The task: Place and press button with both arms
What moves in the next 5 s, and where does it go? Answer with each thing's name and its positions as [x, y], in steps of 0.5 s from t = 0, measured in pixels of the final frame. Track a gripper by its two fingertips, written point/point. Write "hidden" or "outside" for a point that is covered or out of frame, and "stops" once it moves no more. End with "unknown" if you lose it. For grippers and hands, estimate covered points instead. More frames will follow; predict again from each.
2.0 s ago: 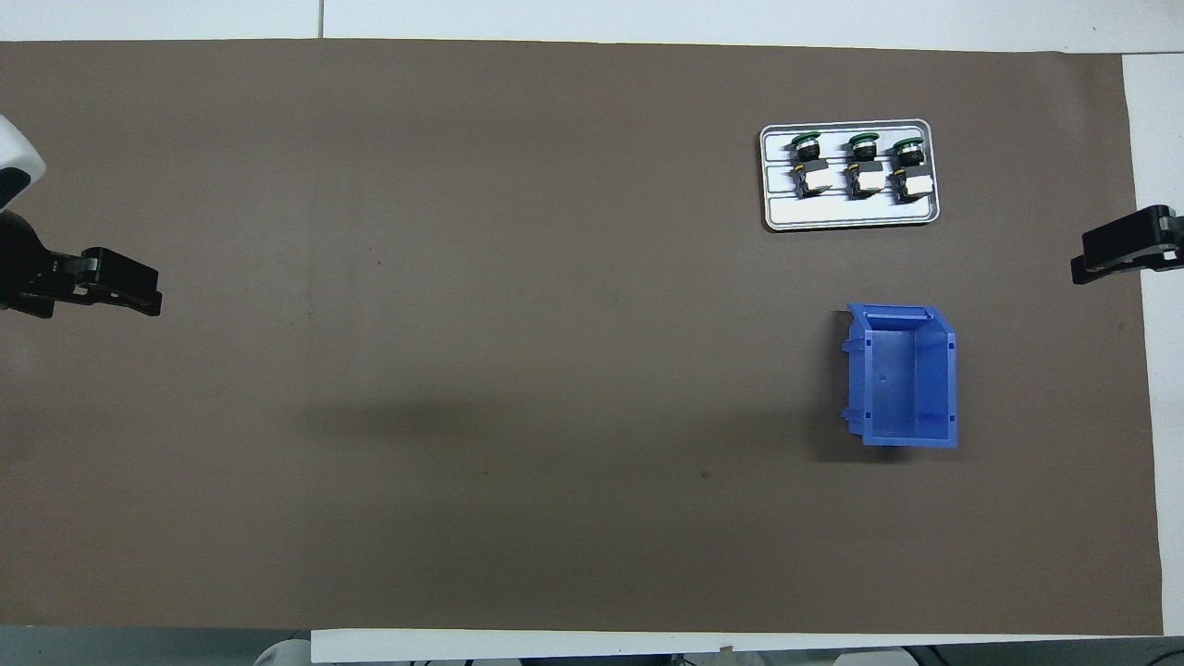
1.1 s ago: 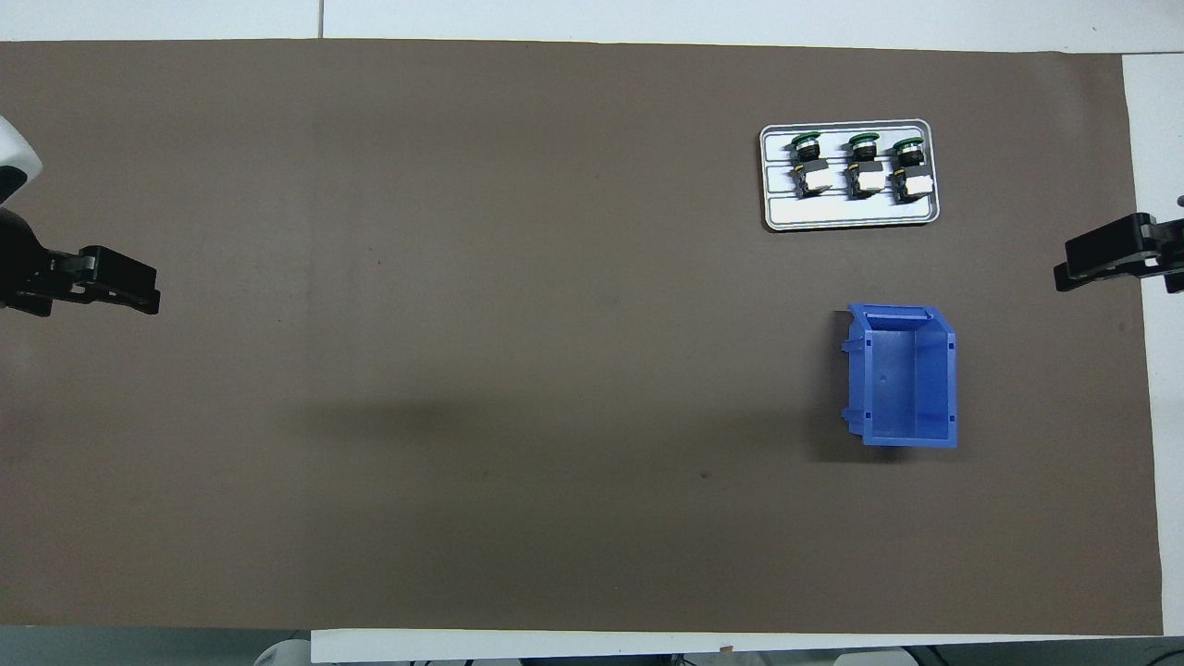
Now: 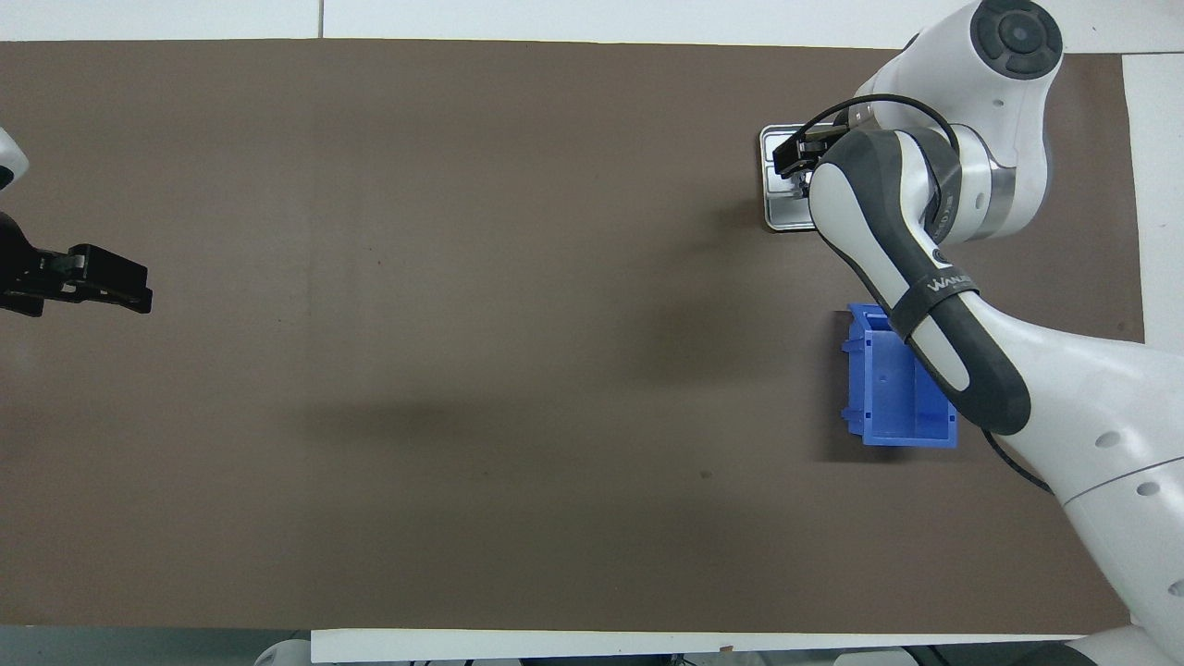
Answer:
robot's right gripper: [851, 164]/[785, 172] [846, 155]/[783, 168] [837, 161]/[781, 175] [821, 176]/[792, 183] [830, 179]/[803, 186] [757, 235]/[725, 235] [626, 323]/[595, 311] [567, 347]/[552, 319] [528, 361]/[525, 332] [522, 363]/[520, 335] [516, 372]/[511, 321]

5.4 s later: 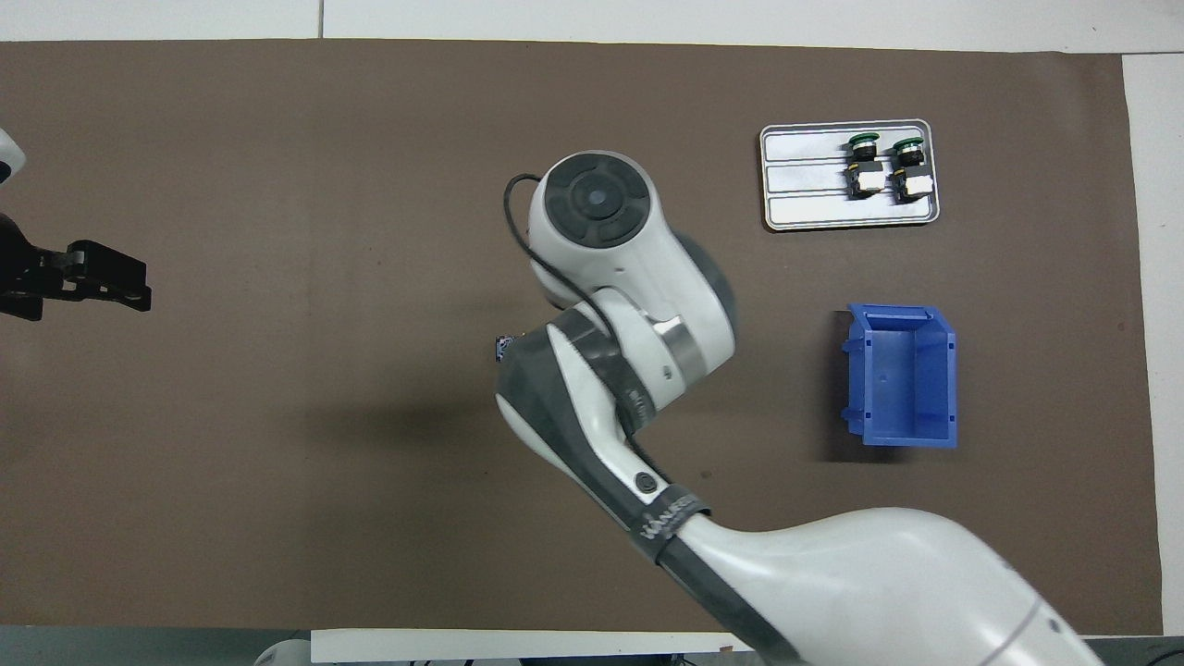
green push button: [527, 350] [527, 350] [527, 350] [527, 350] [527, 350] [527, 350] [527, 350] [527, 350] [527, 350] [513, 330] [498, 308]
robot's left gripper: [137, 298]/[34, 308] [142, 295]/[39, 314] [210, 284]/[118, 329] [360, 283]/[303, 351] [460, 280]/[434, 350] [523, 310]/[513, 376] [533, 316]/[528, 380] [535, 319]/[531, 381] [535, 331]/[533, 374] [537, 339]/[536, 361] [521, 306]/[522, 328]
robot's right gripper: [576, 338]/[560, 268] [800, 277]/[743, 212] [1058, 265]/[959, 237] [1154, 281]/[1046, 281] [1139, 281]/[1035, 287] stops

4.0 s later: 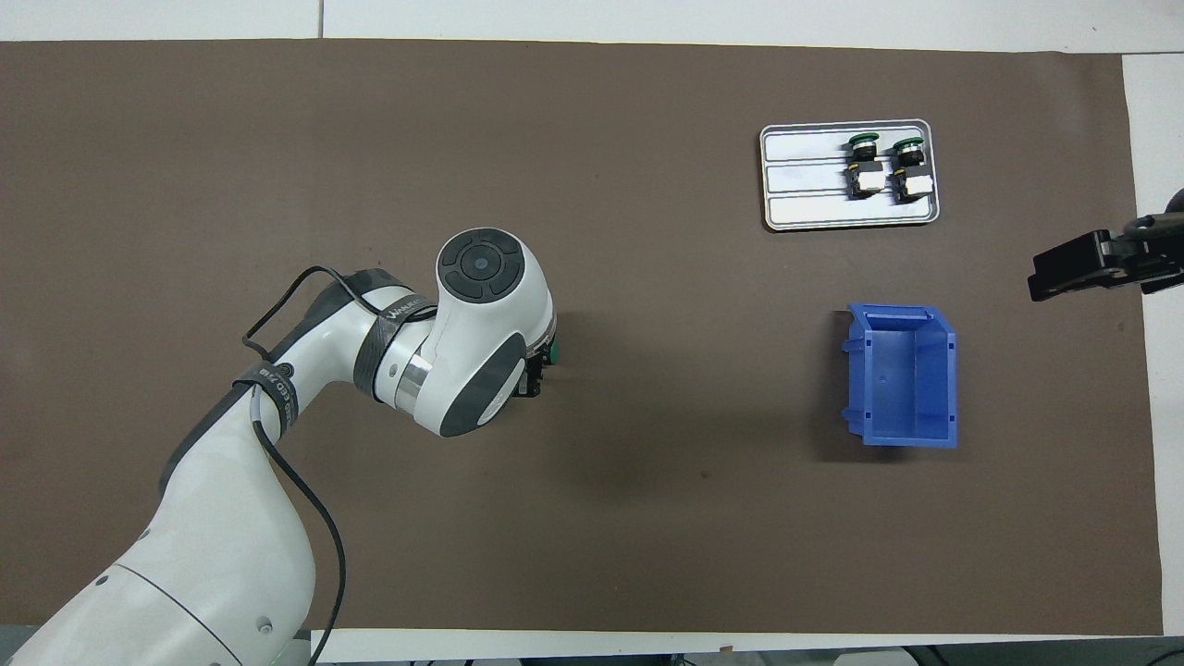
green push button: [527, 350] [512, 328] [496, 306] [486, 291] [485, 289] [483, 286] [480, 288] [484, 296] [495, 309] [511, 317] [524, 321]
robot's left gripper: [535, 332]/[533, 372] [538, 338]/[537, 360] [517, 301]/[517, 324] [492, 279]/[492, 302] [489, 272]/[488, 295] [483, 268]/[483, 292] [483, 269]/[485, 293] [481, 280]/[482, 304] [496, 293]/[498, 317] [510, 299]/[513, 322] [526, 305]/[529, 328]

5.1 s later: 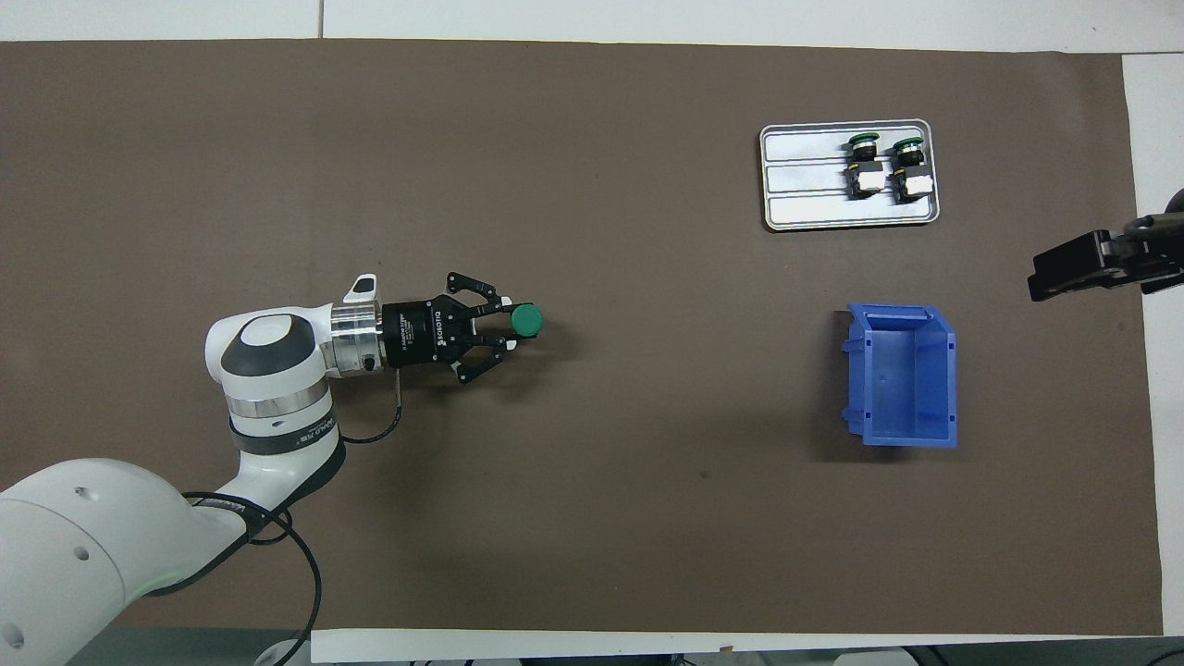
robot's left gripper: [527, 305]/[530, 328] [537, 309]/[540, 332] [538, 311]/[541, 334] [541, 314]/[544, 337] [540, 313]/[542, 336] [536, 306]/[540, 339] [528, 291]/[535, 347] [522, 280]/[531, 348] [505, 275]/[509, 347] [433, 265]/[422, 338] [320, 250]/[288, 319]

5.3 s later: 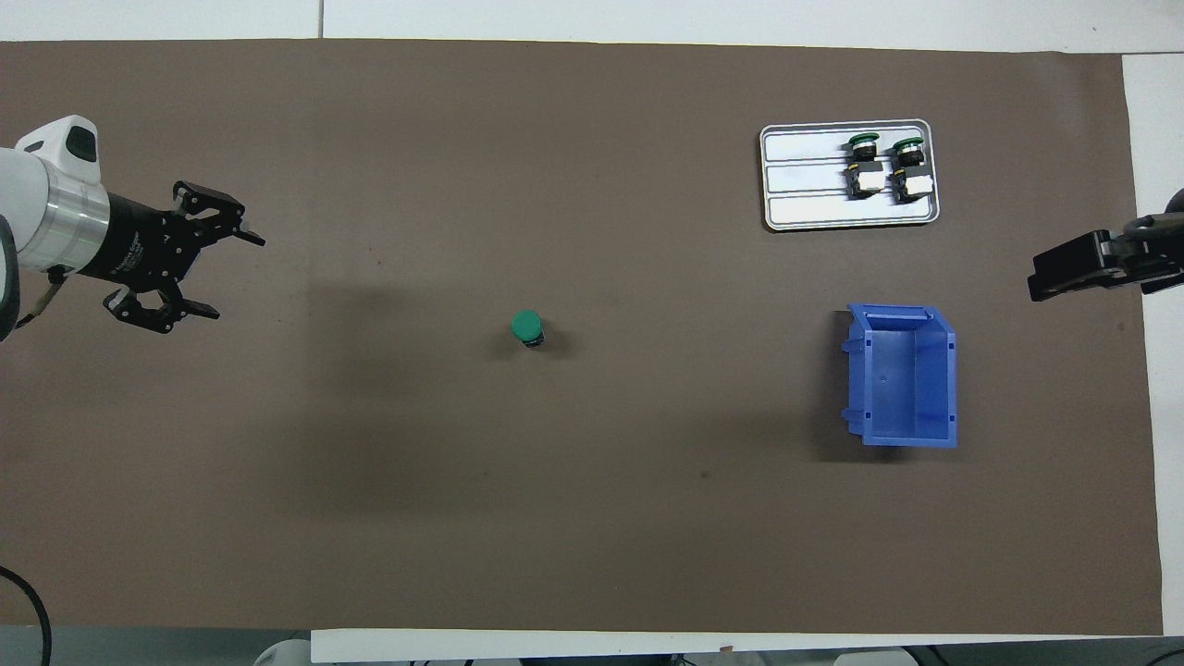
robot's left gripper: [255, 240]/[214, 307] [185, 225]/[125, 287] [51, 261]/outside [5, 289]/outside [43, 309]/outside [97, 314]/outside [197, 329]/[100, 327] [355, 318]/[337, 320] [461, 302]/[460, 302] [508, 311]/[507, 311] [515, 310]/[515, 311]

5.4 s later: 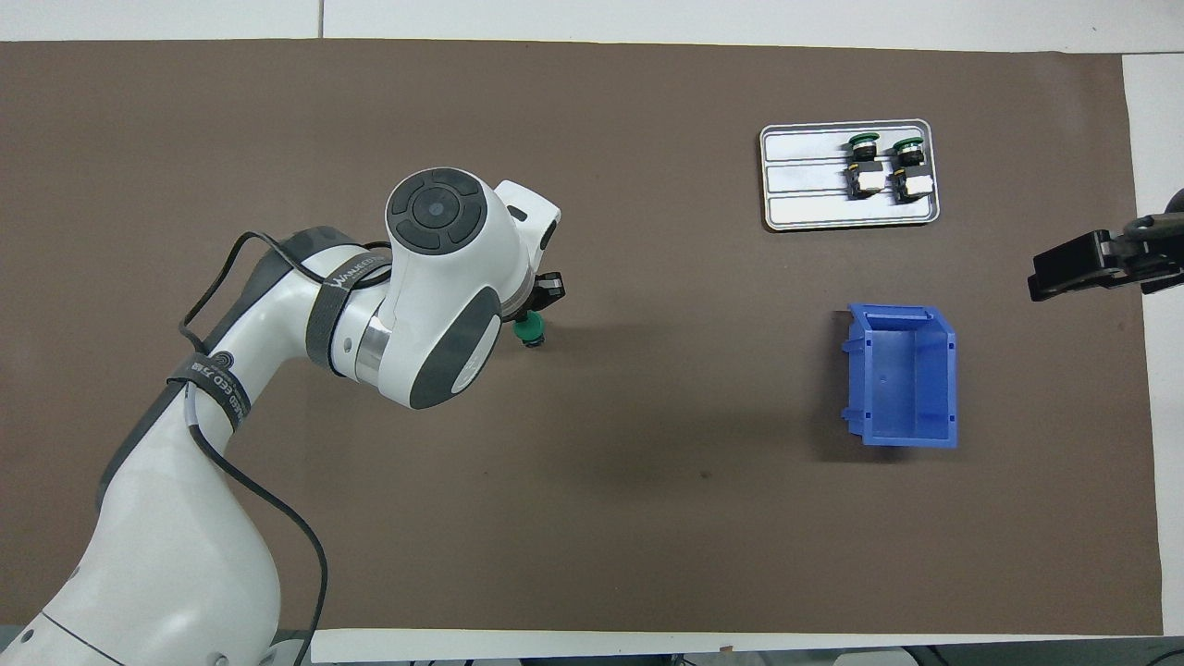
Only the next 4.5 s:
robot's left gripper: [519, 310]/[518, 311] [520, 313]/[519, 313] [510, 298]/[505, 300] [404, 260]/[340, 279] [225, 261]/[139, 278] [131, 280]/[31, 297] [126, 284]/[24, 302] [108, 281]/[5, 301] [93, 281]/outside [90, 281]/outside
robot's right gripper: [1142, 282]/[1037, 289] [1142, 282]/[1037, 289] [1142, 282]/[1037, 289] [1142, 282]/[1037, 289] [1139, 286]/[1035, 293] [1002, 285]/[906, 310] [665, 309]/[573, 321] [513, 298]/[437, 314] [543, 303]/[478, 327] [550, 315]/[497, 335]

